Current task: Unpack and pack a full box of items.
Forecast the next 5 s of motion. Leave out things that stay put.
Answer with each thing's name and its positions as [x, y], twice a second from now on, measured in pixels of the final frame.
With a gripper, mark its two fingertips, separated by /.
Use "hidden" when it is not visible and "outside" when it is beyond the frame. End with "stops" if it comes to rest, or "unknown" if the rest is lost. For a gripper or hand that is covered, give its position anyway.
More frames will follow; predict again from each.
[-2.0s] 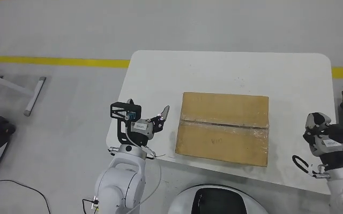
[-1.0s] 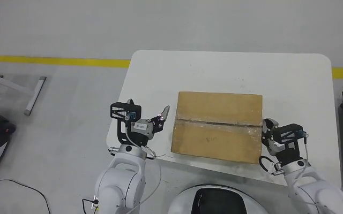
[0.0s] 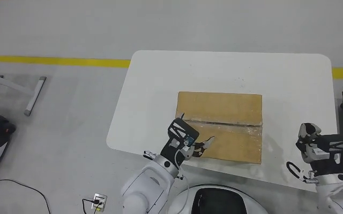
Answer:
clear packing tape strip: [219, 124] [219, 124] [219, 124] [218, 123] [217, 123] [217, 122] [192, 119] [167, 117] [143, 114] [161, 122] [162, 118]
robot's left gripper: [180, 113]/[216, 140] [217, 116]/[245, 150] [222, 110]/[245, 141] [223, 106]/[243, 129] [229, 111]/[237, 120] [218, 101]/[219, 101] [141, 89]/[142, 89] [113, 98]/[114, 98] [77, 105]/[119, 102] [63, 110]/[108, 104] [96, 99]/[141, 102]
robot's right gripper: [301, 123]/[302, 123] [301, 125]/[302, 125] [302, 126]/[303, 125] [303, 125]/[304, 125] [303, 123]/[303, 123] [302, 120]/[303, 120] [301, 113]/[301, 113] [278, 116]/[279, 116] [260, 122]/[261, 122] [266, 122]/[266, 122] [288, 119]/[288, 119]

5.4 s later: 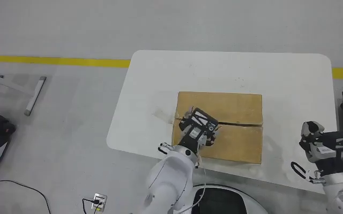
brown cardboard box: [218, 127] [218, 127] [218, 126] [219, 122] [219, 122] [219, 122] [219, 122] [219, 123] [221, 121] [221, 121] [222, 124]
robot's left gripper: [187, 106]/[222, 130] [194, 100]/[221, 124] [194, 63]/[222, 88] [204, 51]/[223, 78] [190, 56]/[223, 79] [144, 93]/[184, 108] [135, 101]/[177, 115] [139, 102]/[181, 116] [144, 92]/[188, 110] [173, 96]/[206, 122] [181, 105]/[208, 137]
robot's right gripper: [303, 122]/[304, 122] [308, 125]/[308, 125] [306, 123]/[306, 123] [308, 125]/[308, 125] [289, 125]/[298, 121] [253, 134]/[270, 119] [244, 134]/[266, 117] [254, 133]/[257, 130] [262, 143]/[262, 142] [264, 146]/[265, 146] [281, 141]/[296, 123]

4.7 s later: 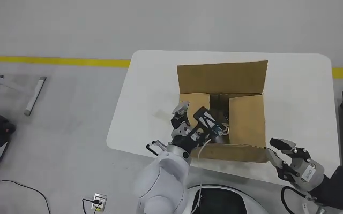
brown cardboard box: [221, 121] [223, 125] [223, 126] [223, 128] [223, 128] [222, 128] [221, 128] [219, 128] stops
robot's left gripper: [180, 101]/[210, 130] [183, 108]/[209, 141] [176, 102]/[206, 135] [169, 103]/[202, 133] [186, 112]/[217, 142] [189, 109]/[212, 136] [181, 100]/[198, 117] [139, 81]/[171, 103] [125, 87]/[155, 106] [125, 83]/[160, 102] [204, 107]/[240, 140]
robot's right gripper: [261, 151]/[272, 138] [297, 123]/[305, 115] [253, 154]/[253, 154] [244, 173]/[244, 173] [285, 140]/[285, 140] [298, 128]/[298, 128] [276, 126]/[277, 126] [260, 124]/[260, 124] [256, 125]/[256, 124] [275, 118]/[275, 118] [305, 124]/[307, 123]

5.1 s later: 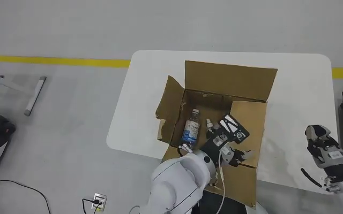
brown cardboard box: [218, 128] [218, 128] [220, 128] [221, 128] [223, 128] [223, 128] [225, 128] [225, 128] [226, 128] [228, 128] [230, 127]
small white spray bottle: [214, 135] [214, 135] [215, 135] [215, 135] [216, 135] [217, 135] [217, 135] [217, 135] [218, 135] [220, 135] [222, 136]
round metal flange: hidden [222, 131] [223, 130] [224, 130] [225, 130] [225, 130] [225, 130] [225, 130] [226, 130] [228, 130] [229, 130]
robot's left gripper: [220, 118]/[255, 154] [218, 125]/[253, 148] [220, 127]/[256, 149] [223, 134]/[255, 141] [235, 129]/[266, 135] [278, 138]/[323, 168] [282, 147]/[329, 180] [275, 144]/[319, 173] [251, 124]/[293, 148] [193, 113]/[225, 133] [188, 116]/[215, 136]
robot's right gripper: [306, 126]/[308, 125] [298, 131]/[301, 130] [279, 135]/[280, 135] [267, 138]/[267, 138] [272, 132]/[289, 130] [319, 124]/[337, 133] [340, 126]/[342, 133] [309, 127]/[316, 130] [305, 127]/[305, 127] [308, 126]/[308, 126] [319, 121]/[319, 121]

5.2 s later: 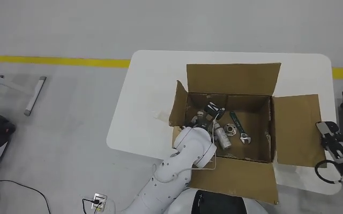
brown cardboard box: [231, 127] [229, 127] [231, 126] [232, 126] [237, 125] [240, 124] stops
clear packing tape strip: [162, 116] [161, 115] [163, 116] [166, 118] hidden hidden hidden [173, 120] stops
clear bottle with blue label: [197, 132] [197, 132] hidden [211, 126] [193, 107] [179, 95] [168, 89] [144, 100] [152, 122] [161, 134] [166, 139]
small white spray bottle: [222, 136] [221, 136] [223, 136] [225, 136] [229, 134] [232, 133] stops
round metal flange: [230, 129] [229, 129] [230, 128] [231, 128] [236, 127] [239, 127] stops
green-handled adjustable wrench: [240, 128] [239, 127] [241, 126] [241, 126] [246, 125] [249, 125] stops
robot's left gripper: [190, 119]/[217, 139] [191, 122]/[212, 138] [199, 120]/[210, 128] [210, 112]/[223, 121] [194, 91]/[211, 101] [171, 89]/[188, 96] [159, 82]/[177, 88] [126, 87]/[145, 91] [144, 116]/[158, 121] [154, 124]/[166, 129] [150, 124]/[176, 134]
robot's right gripper: [318, 121]/[318, 121] [315, 121]/[315, 121] [316, 117]/[316, 117] [317, 117]/[317, 117] [329, 115]/[329, 115] [329, 117]/[329, 118] [336, 113]/[338, 118] outside [318, 111]/outside [305, 115]/[337, 109] [288, 125]/[321, 115]

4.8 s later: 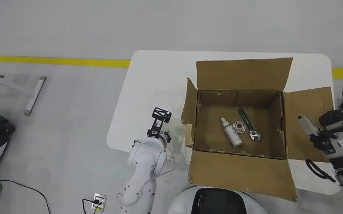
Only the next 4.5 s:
robot's left gripper: [154, 127]/[169, 133] [145, 120]/[176, 133] stops
robot's right gripper: [297, 120]/[329, 112] [256, 130]/[291, 113] [249, 117]/[253, 115] [231, 120]/[236, 117] [215, 130]/[235, 119] [212, 138]/[238, 123] [208, 141]/[235, 125] [210, 135]/[230, 124] [286, 89]/[287, 89] outside

